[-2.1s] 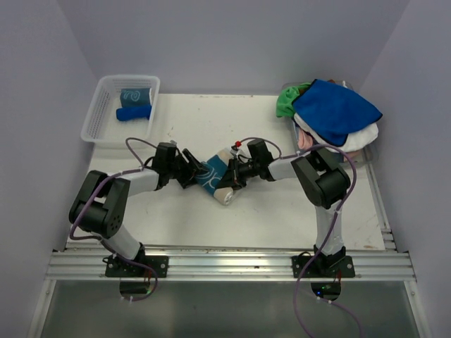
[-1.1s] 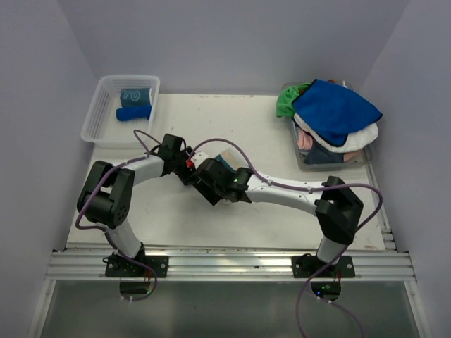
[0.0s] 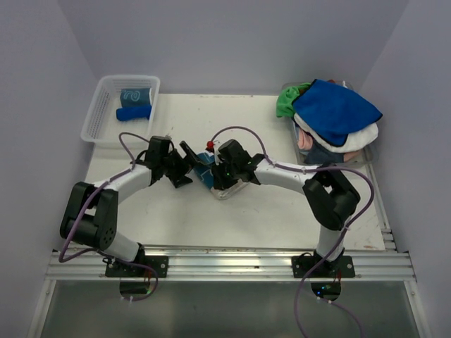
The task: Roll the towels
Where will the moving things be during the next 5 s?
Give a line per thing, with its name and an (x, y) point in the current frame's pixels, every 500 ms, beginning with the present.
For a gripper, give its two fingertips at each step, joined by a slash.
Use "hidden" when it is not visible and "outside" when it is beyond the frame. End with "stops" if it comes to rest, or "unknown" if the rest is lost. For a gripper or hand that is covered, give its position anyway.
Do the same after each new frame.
teal and beige towel: (221, 175) (219, 182) (219, 182) (219, 182) (220, 180) (221, 176) (217, 178) (213, 183) (212, 183) (210, 182) (208, 182)
robot's left gripper: (192, 180)/(206, 165) (193, 185)/(207, 170) (199, 183)/(210, 172) (200, 183)/(210, 173) (200, 183)/(210, 173) (198, 185)/(210, 173) (192, 182)/(206, 167) (194, 182)/(207, 169) (196, 182)/(205, 173) stops
robot's right gripper: (215, 187)/(218, 186) (213, 192)/(215, 191) (214, 192)/(216, 192) (213, 192)/(227, 183) (208, 196)/(220, 182) (213, 194)/(217, 189) (209, 191)/(214, 188) (207, 193)/(211, 192) (212, 195)/(226, 189) (200, 199)/(215, 183) (208, 194)/(214, 188)

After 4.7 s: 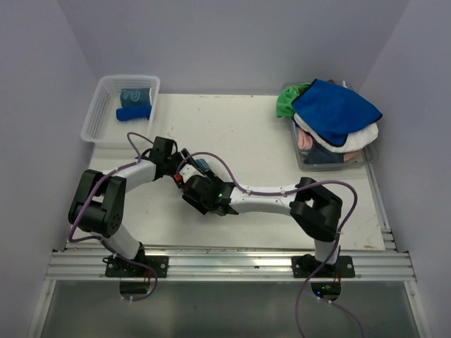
teal and beige towel: (209, 182) (207, 182) (205, 182) (204, 182) (204, 181) (204, 180) (202, 181) (201, 182) stops
robot's right gripper: (203, 200)/(216, 185) (209, 190)/(214, 185) (203, 189)/(208, 187) (201, 191)/(215, 187) (192, 194)/(208, 176) (201, 196)/(212, 183) (205, 190)/(211, 184) (202, 191)/(208, 187) (201, 191)/(207, 188) (200, 192)/(206, 189) (197, 192)/(209, 189)

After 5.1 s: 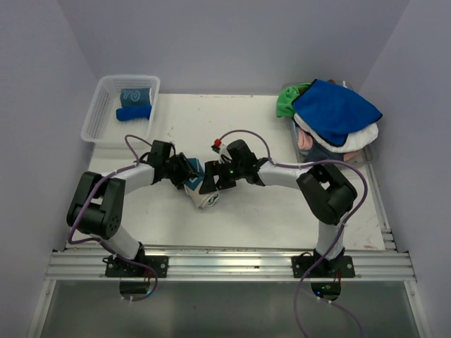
teal and beige towel: (199, 184) (196, 176) (146, 123) (121, 102) (125, 117) (125, 119) (126, 121) (125, 126) (124, 129) stops
robot's left gripper: (195, 184)/(202, 177) (192, 175)/(199, 168) (145, 112)/(150, 103) (117, 103)/(120, 93) (124, 122)/(126, 112) (127, 125)/(130, 113) (126, 131)/(132, 112) (121, 136)/(129, 117) (113, 137)/(124, 118) (111, 139)/(123, 120) (104, 128)/(118, 109)
robot's right gripper: (201, 192)/(214, 188) (226, 159)/(241, 158) (237, 163)/(254, 164) (237, 164)/(255, 164) (235, 164)/(253, 165) (234, 165)/(252, 166) stops

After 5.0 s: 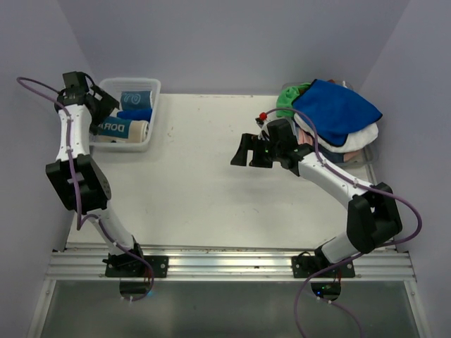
blue towel with grey backing: (335, 111) (335, 111) (335, 111) (335, 111) (335, 111) (335, 110) (335, 110) (334, 109) (331, 103) (277, 128) (231, 169)
robot's left gripper: (104, 128)/(118, 109) (121, 132)/(135, 115) (114, 111)/(131, 94) (185, 132)/(208, 131) (185, 159)/(208, 160) (185, 151)/(209, 152) (187, 151)/(210, 152) (186, 152)/(210, 153) (185, 151)/(209, 153) (160, 127)/(185, 123) (157, 129)/(181, 125)
robot's right gripper: (232, 162)/(249, 164) (233, 163)/(250, 164) (247, 155)/(268, 156) (289, 141)/(314, 147) (323, 139)/(342, 153) (325, 132)/(333, 140) (326, 126)/(333, 134) (331, 125)/(333, 127) (334, 117)/(334, 117) (278, 91)/(278, 91) (226, 159)/(243, 160)

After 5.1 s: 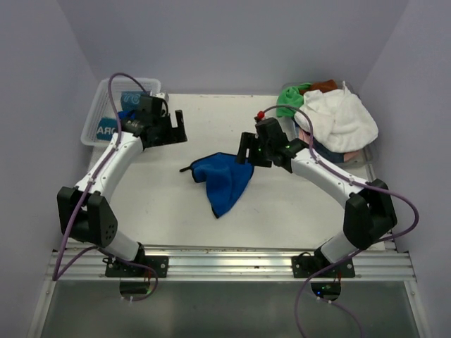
blue towel with grey backing: (222, 180) (222, 180) (220, 158) (221, 133) (234, 159) (242, 175) (243, 175) (248, 175) (235, 171) (232, 167) (232, 167)
robot's left gripper: (164, 143)/(187, 140) (191, 170)/(208, 166) (202, 159)/(202, 159) (191, 111)/(191, 111) (178, 154)/(198, 147) (204, 188)/(220, 187) (210, 197)/(220, 196) (215, 197)/(215, 197) (199, 189)/(199, 189) (196, 189)/(209, 186) (203, 196)/(214, 192)
robot's right gripper: (235, 161)/(251, 163) (216, 200)/(233, 197) (231, 180)/(231, 180) (247, 121)/(247, 121) (252, 178)/(267, 176) (265, 187)/(276, 186) (265, 188)/(275, 187) (257, 180)/(267, 179) (247, 167)/(257, 166) (240, 155)/(250, 155) (240, 157)/(250, 156)

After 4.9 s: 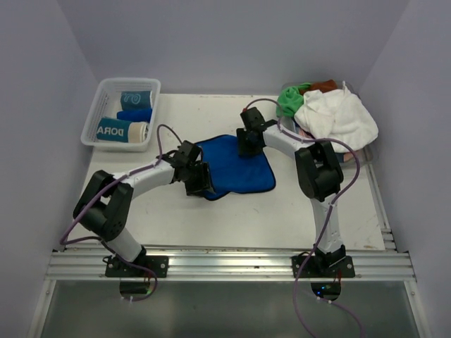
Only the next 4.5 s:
blue towel with grey backing: (232, 167) (233, 168) (232, 172) (231, 174) (231, 173) (231, 172) (230, 158) (224, 154) (226, 163) (227, 170)
robot's left gripper: (204, 195)/(215, 192) (203, 195)/(203, 195) (182, 199)/(196, 197) (189, 206)/(201, 201) (199, 200)/(200, 200) (198, 200)/(198, 200) (196, 164)/(196, 164) (179, 138)/(179, 138) (167, 146)/(167, 146) (187, 140)/(187, 140)
robot's right gripper: (240, 156)/(250, 156) (242, 160)/(252, 160) (242, 166)/(254, 165) (258, 183)/(273, 184) (264, 201)/(278, 204) (266, 198)/(266, 198) (263, 163)/(263, 163) (270, 138)/(270, 138) (287, 151)/(287, 151) (268, 149)/(268, 149)

